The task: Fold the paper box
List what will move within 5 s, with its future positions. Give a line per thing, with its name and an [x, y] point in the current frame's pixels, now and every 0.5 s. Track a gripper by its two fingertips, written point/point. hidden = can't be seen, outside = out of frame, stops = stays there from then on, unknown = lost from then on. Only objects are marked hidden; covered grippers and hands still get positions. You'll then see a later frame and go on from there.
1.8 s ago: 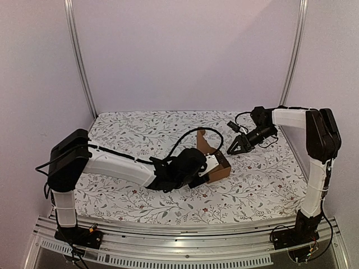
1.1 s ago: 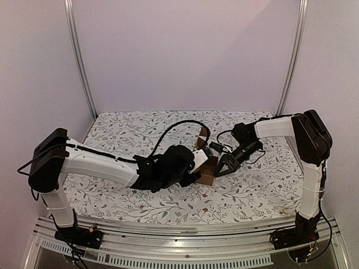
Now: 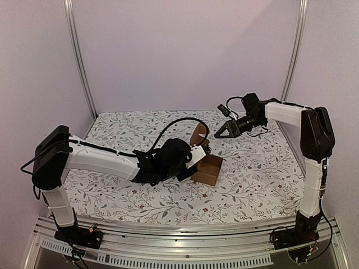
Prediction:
brown cardboard box: [205, 160] [207, 159] [207, 159] [208, 159] [208, 157] [209, 156] [210, 156] [212, 155] [215, 155] stops
robot's left gripper: [189, 154]/[196, 165] [191, 155]/[198, 167] [191, 155]/[198, 166] [192, 153]/[199, 164] [193, 152]/[199, 163] [193, 152]/[199, 163] [195, 149]/[202, 160] [199, 149]/[205, 160] [204, 152]/[210, 163] [203, 152]/[209, 163] [200, 147]/[208, 158]
robot's right gripper: [216, 136]/[218, 137] [207, 137]/[209, 137] [214, 140]/[215, 138] [210, 139]/[211, 136] [209, 140]/[210, 137] [209, 139]/[211, 136] [208, 138]/[208, 137] [212, 140]/[212, 139] [216, 143]/[217, 142] [214, 138]/[216, 132] [210, 139]/[210, 137]

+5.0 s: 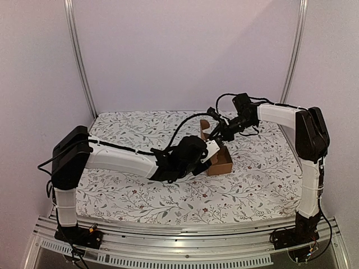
brown cardboard box: [215, 153] [217, 155] [218, 158] [221, 158] [221, 157] [222, 156] [223, 156] [224, 157] [224, 158] [223, 159] [212, 157]
robot's left gripper: [200, 147]/[207, 158] [203, 146]/[210, 157] [206, 148]/[213, 159] [209, 151]/[215, 162] [209, 149]/[215, 161] [211, 144]/[219, 159] [219, 142]/[226, 156] [220, 149]/[226, 162] [209, 160]/[215, 174] [203, 148]/[213, 162] [181, 130]/[199, 141]
robot's right gripper: [210, 139]/[210, 138] [216, 146]/[216, 146] [219, 144]/[219, 144] [220, 148]/[221, 146] [227, 149]/[228, 145] [236, 151]/[239, 149] [233, 162]/[236, 163] [234, 159]/[237, 160] [239, 153]/[242, 155] [238, 155]/[242, 157] [216, 178]/[220, 179]

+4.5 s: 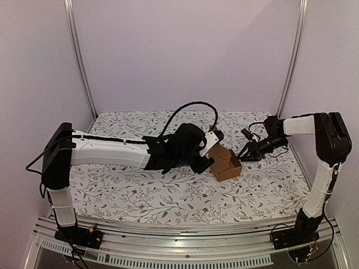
brown cardboard box: [223, 159] [212, 157] [204, 156] [204, 156] [204, 157] [204, 160] [206, 161] [207, 161] [210, 163] [213, 167] [213, 168]
robot's left gripper: [202, 146]/[212, 160] [178, 127]/[197, 138] [173, 132]/[190, 143] [184, 117]/[200, 127] [194, 130]/[200, 134] [202, 136]/[202, 136] [206, 140]/[206, 140] [208, 139]/[208, 139] [209, 141]/[209, 141] [216, 147]/[216, 147] [216, 147]/[216, 147]
robot's right gripper: [238, 158]/[241, 160] [215, 180]/[219, 181] [238, 144]/[240, 141] [221, 132]/[224, 128] [214, 146]/[217, 143] [214, 149]/[216, 147] [225, 159]/[226, 157] [224, 143]/[227, 143] [217, 155]/[221, 153] [234, 155]/[238, 155] [249, 182]/[248, 174]

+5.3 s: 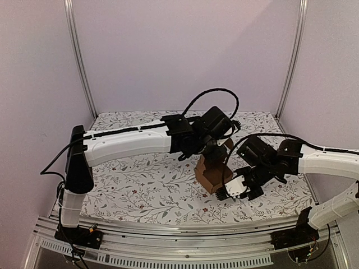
brown cardboard box: [214, 168] [211, 165] [209, 163] [209, 163] [211, 165] [213, 167] [213, 167] [211, 168] [206, 173] [205, 176] [205, 176]
robot's left gripper: [216, 146]/[216, 146] [214, 144]/[214, 144] [211, 143]/[211, 143] [212, 144]/[212, 144] [213, 145]/[213, 145] [217, 149]/[217, 149] [216, 149]/[216, 149] [216, 149]/[216, 149] [214, 161]/[214, 161] [215, 174]/[216, 175] [211, 183]/[215, 194]
robot's right gripper: [233, 198]/[230, 192] [202, 180]/[201, 174] [198, 175]/[196, 171] [200, 170]/[198, 167] [201, 173]/[199, 169] [225, 183]/[223, 177] [248, 165]/[249, 161] [223, 150]/[225, 148] [221, 162]/[222, 160] [235, 159]/[238, 156] [220, 156]/[223, 152]

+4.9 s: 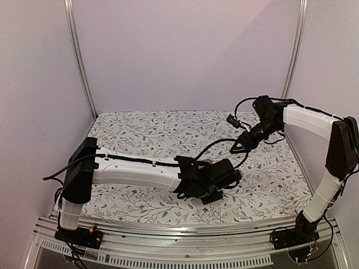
robot's left gripper: [212, 182]/[215, 190] [205, 186]/[209, 200] [192, 166]/[205, 179] [192, 171]/[202, 173] [194, 179]/[201, 181] [195, 178]/[202, 180] [194, 174]/[201, 177] [164, 166]/[178, 167] [177, 177]/[191, 174] [178, 176]/[191, 173] [159, 182]/[172, 184]
robot's right gripper: [231, 152]/[234, 149] [215, 168]/[218, 164] [215, 170]/[219, 165] [215, 169]/[219, 163] [214, 171]/[219, 165] [221, 168]/[226, 159] [222, 174]/[227, 165] [226, 183]/[231, 177] [222, 161]/[228, 155] [215, 167]/[220, 164] [215, 168]/[218, 167]

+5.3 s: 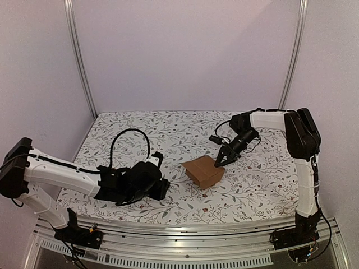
brown cardboard box: [204, 171] [215, 159] [218, 158] [214, 158] [212, 159] [211, 158] [210, 158] [209, 160] [211, 161] [212, 161] [215, 161]
robot's left gripper: [156, 181]/[169, 185] [171, 179]/[181, 186] [198, 164]/[208, 171] [201, 160]/[211, 168] [197, 162]/[207, 171] [192, 161]/[201, 170] [187, 155]/[199, 163] [190, 143]/[203, 148] [192, 145]/[206, 149] [188, 153]/[203, 155] [212, 152]/[224, 156]
robot's right gripper: [217, 166]/[219, 167] [221, 167]/[224, 168] [222, 167]/[226, 168] [219, 165]/[222, 162] [220, 164]/[224, 160] [221, 162]/[226, 157] [221, 159]/[226, 156] [221, 166]/[226, 168] [229, 163]/[234, 165] [231, 162]/[237, 162] [246, 169]/[251, 167]

